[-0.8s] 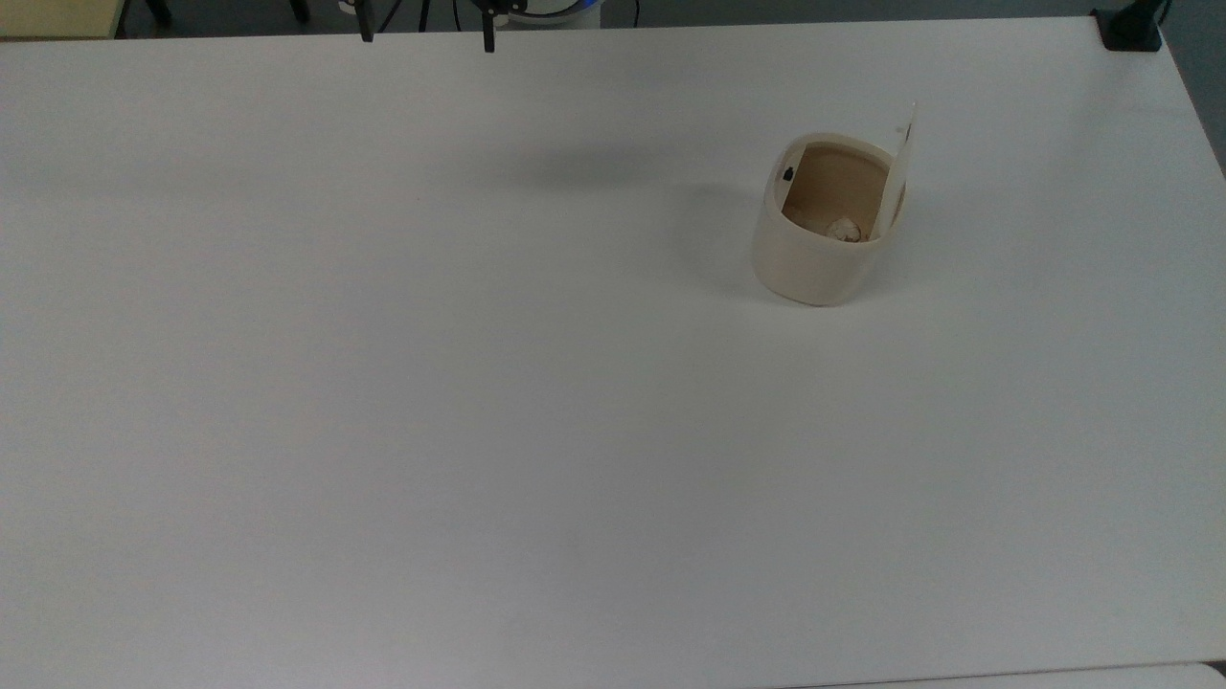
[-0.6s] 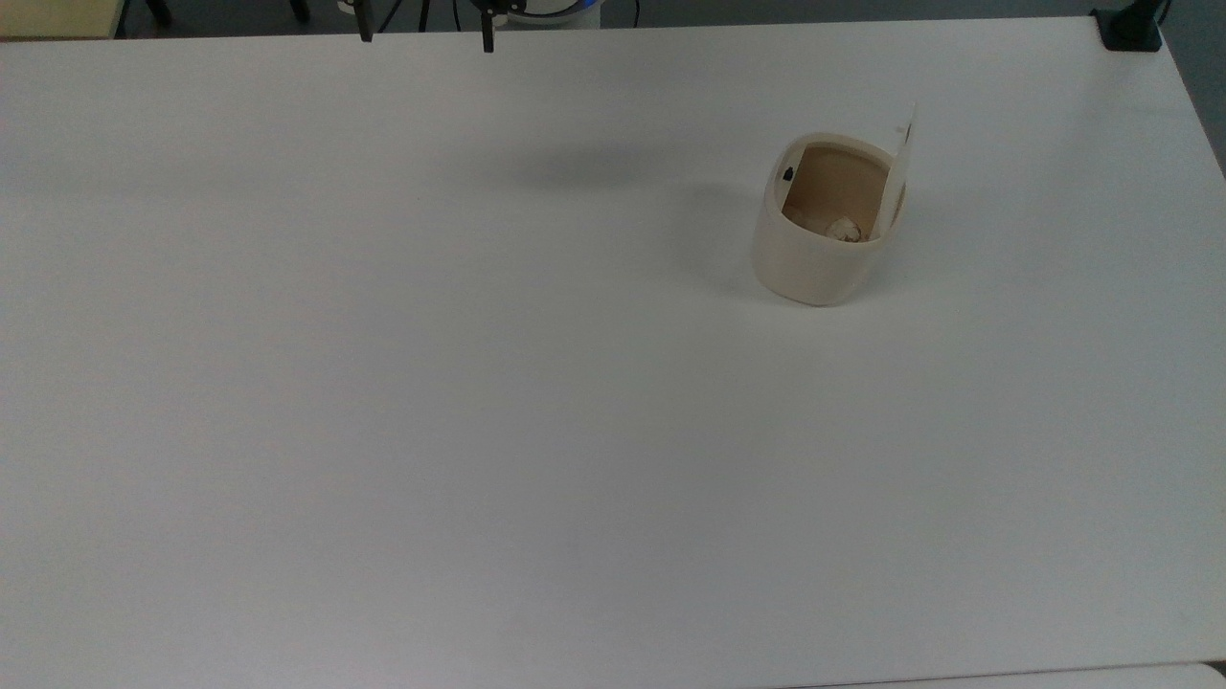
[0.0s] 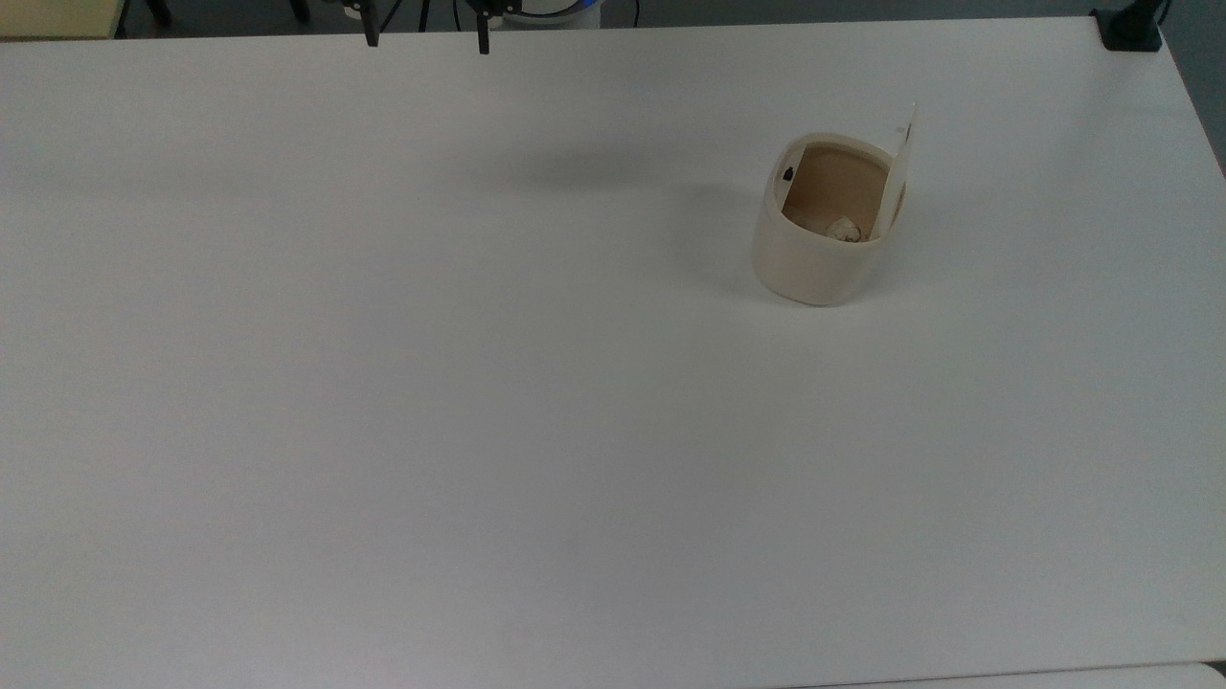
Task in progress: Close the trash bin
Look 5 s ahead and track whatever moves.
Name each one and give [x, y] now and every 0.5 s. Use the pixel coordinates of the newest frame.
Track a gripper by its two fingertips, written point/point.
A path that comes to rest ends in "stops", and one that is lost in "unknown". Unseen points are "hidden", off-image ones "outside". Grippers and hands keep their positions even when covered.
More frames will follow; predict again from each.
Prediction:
beige trash bin lid: [895, 174] [895, 174] [895, 174] [895, 174] [895, 174] [895, 174] [895, 174] [893, 173] [870, 176] [845, 184] [839, 189]
gripper: [380, 41]/[482, 48] [417, 54]/[448, 56] [440, 60]/[441, 60] [537, 65]/[538, 65] [737, 50]/[738, 50] [896, 92]/[897, 92] [944, 128]/[945, 127] [947, 142]/[948, 142] [861, 144]/[861, 143] [809, 180]/[810, 180] [805, 190]/[806, 189]

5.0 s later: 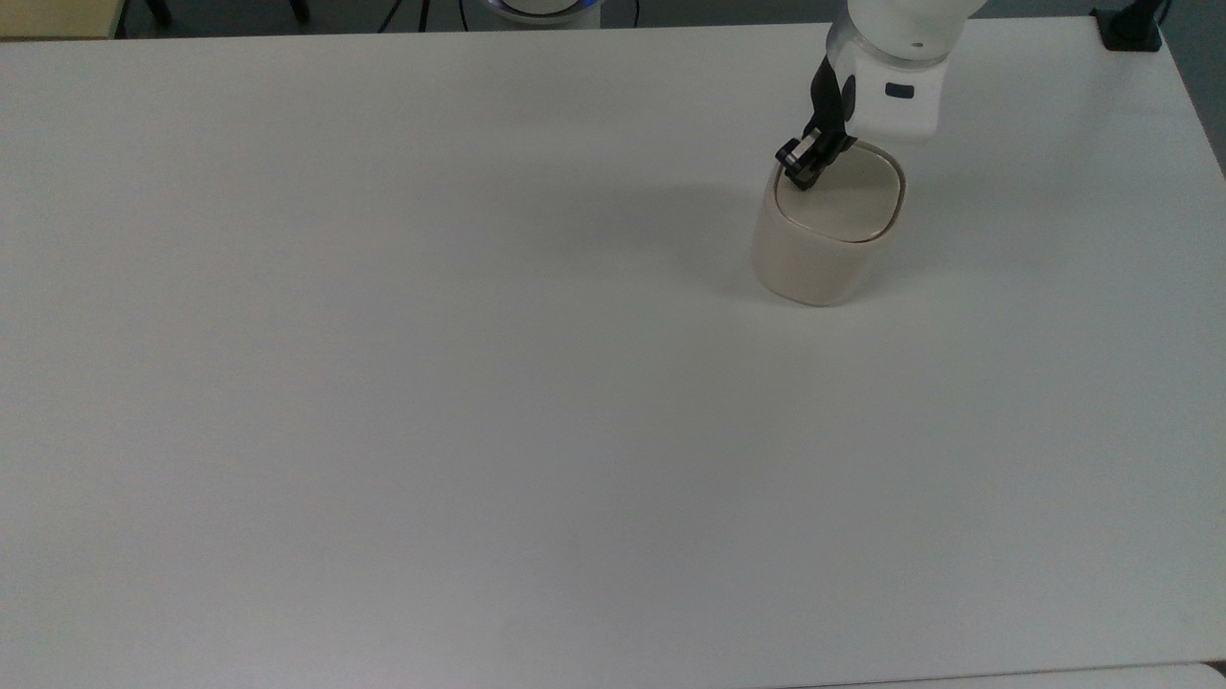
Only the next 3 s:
gripper: [805, 190]/[806, 189] [782, 171]/[783, 170] [572, 82]/[574, 82] [442, 71]/[450, 71] [408, 66]/[465, 72] [383, 52]/[492, 64] [384, 52]/[493, 63]

